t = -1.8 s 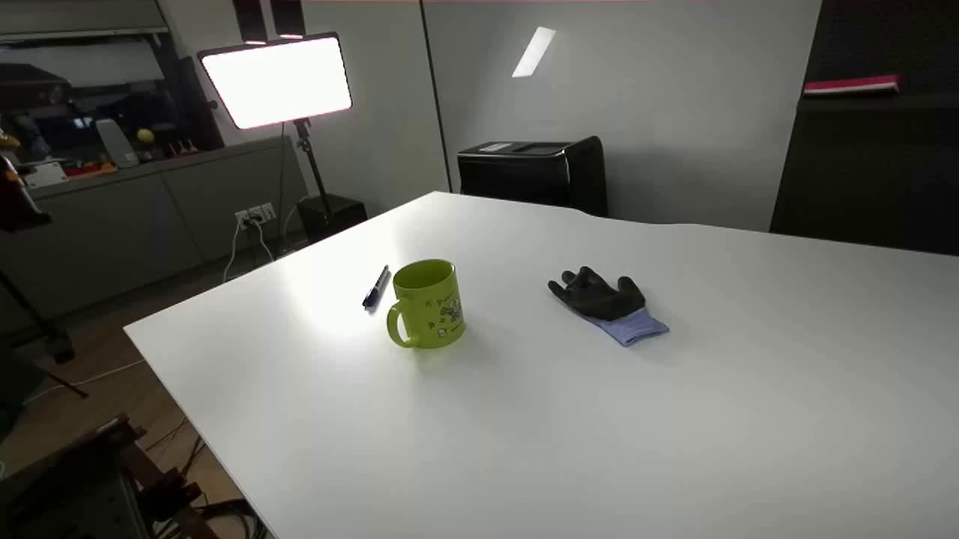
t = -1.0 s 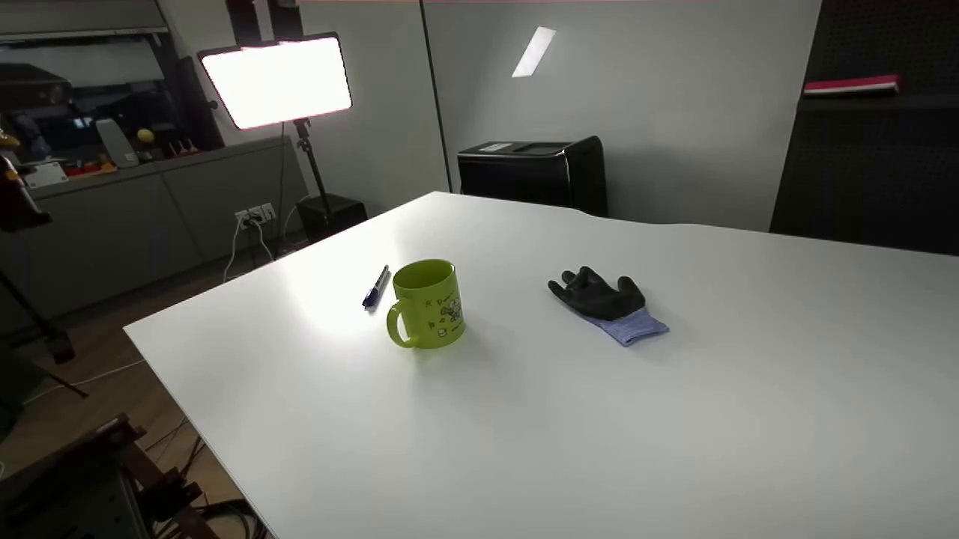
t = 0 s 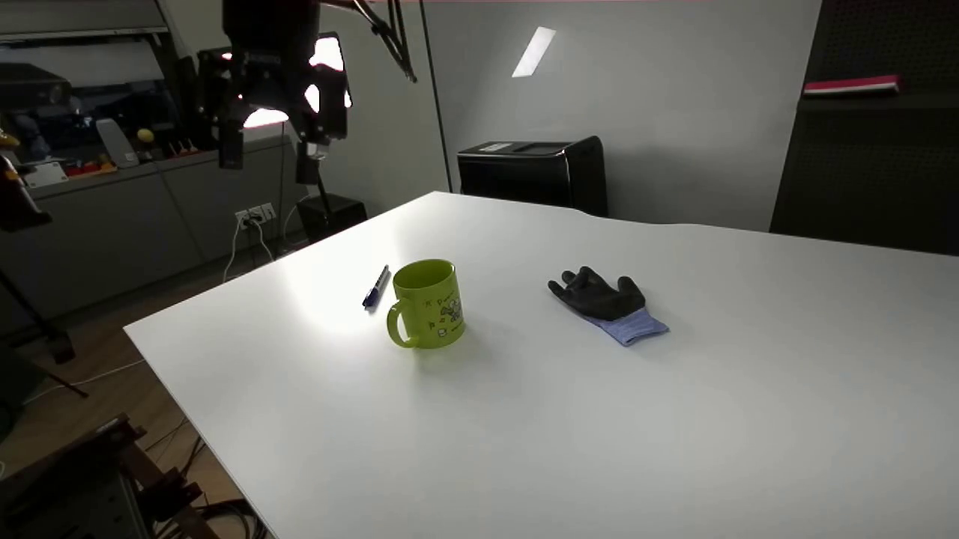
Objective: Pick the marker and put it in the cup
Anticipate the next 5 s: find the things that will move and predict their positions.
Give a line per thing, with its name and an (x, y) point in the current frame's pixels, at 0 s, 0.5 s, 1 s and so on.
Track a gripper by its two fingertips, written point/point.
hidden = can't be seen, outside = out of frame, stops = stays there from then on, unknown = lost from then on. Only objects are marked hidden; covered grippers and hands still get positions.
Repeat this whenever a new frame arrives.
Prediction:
gripper: (306, 184)/(237, 170) (346, 215)/(283, 201) (365, 216)/(303, 205) (366, 217)/(304, 207) (366, 217)/(304, 207) (375, 231)/(312, 224) (375, 254)/(317, 250) (364, 296)/(313, 295) (375, 300)/(328, 303) (390, 284)/(344, 291) (395, 284)/(350, 291)

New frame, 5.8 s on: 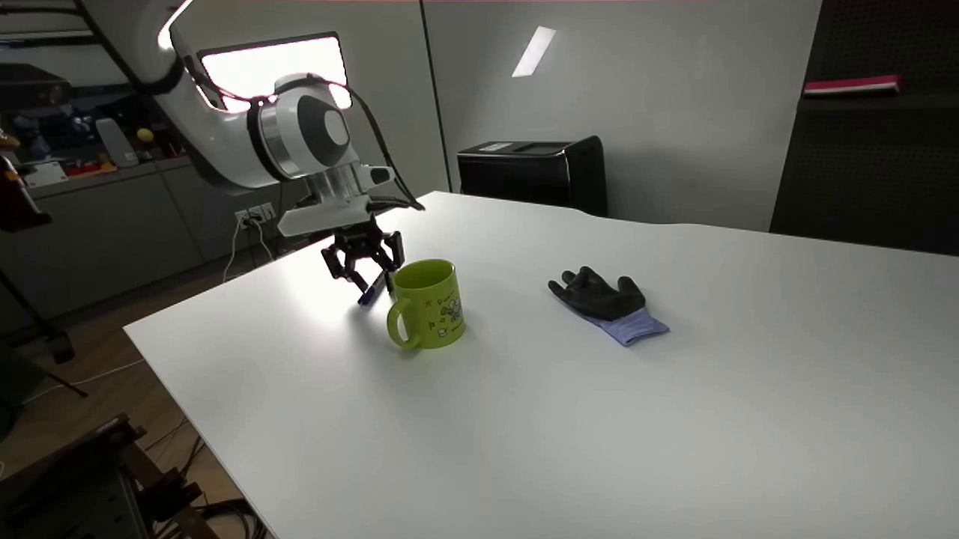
blue-capped marker: (375, 286) (384, 282) (394, 276) (404, 265) (399, 265) (393, 266) (384, 266) (383, 253) (384, 228) (384, 216) (379, 216)
gripper: (391, 289)/(366, 292) (387, 289)/(377, 290) (402, 283)/(391, 285) (411, 274)/(400, 275) (404, 274)/(393, 274) (401, 274)/(389, 275) (386, 275)/(373, 274) (393, 257)/(381, 257) (394, 222)/(381, 223) stops

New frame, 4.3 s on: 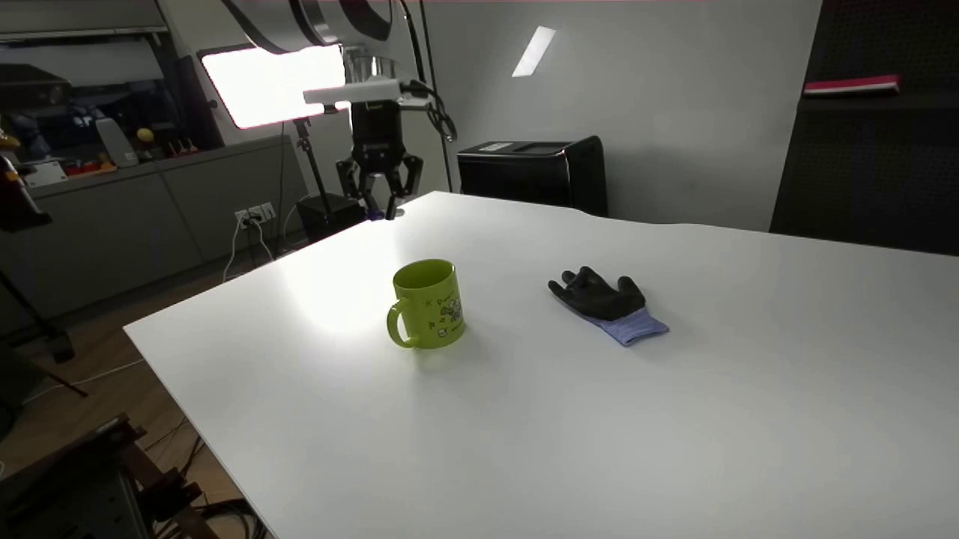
blue-capped marker: (385, 214) (382, 217) (372, 217) (357, 227) (366, 245) (375, 263) (384, 275) (394, 277) stops
gripper: (391, 223)/(379, 223) (390, 226)/(377, 226) (379, 225)/(366, 225) (359, 235)/(345, 235) (362, 261)/(346, 260) (378, 285)/(362, 283) (389, 286)/(373, 284) (396, 291)/(381, 289) (408, 291)/(393, 288) (397, 295)/(384, 290) (392, 293)/(380, 288)

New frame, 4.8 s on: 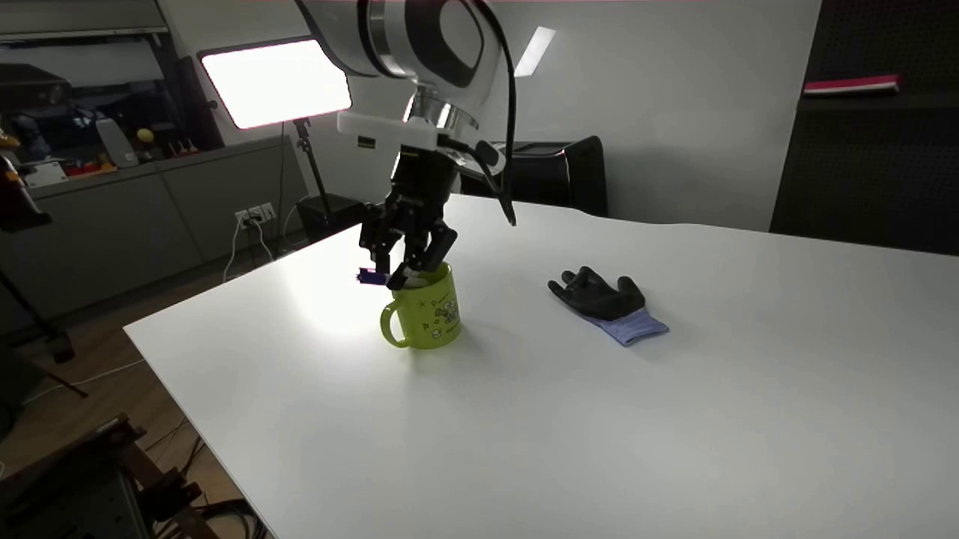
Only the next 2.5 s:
blue-capped marker: (393, 280) (404, 282) (415, 283) (423, 281) stops
gripper: (393, 294)/(381, 288) (394, 295)/(377, 286) (405, 296)/(364, 276) (418, 276)/(367, 261) (429, 245)/(376, 235) (439, 222)/(385, 219)

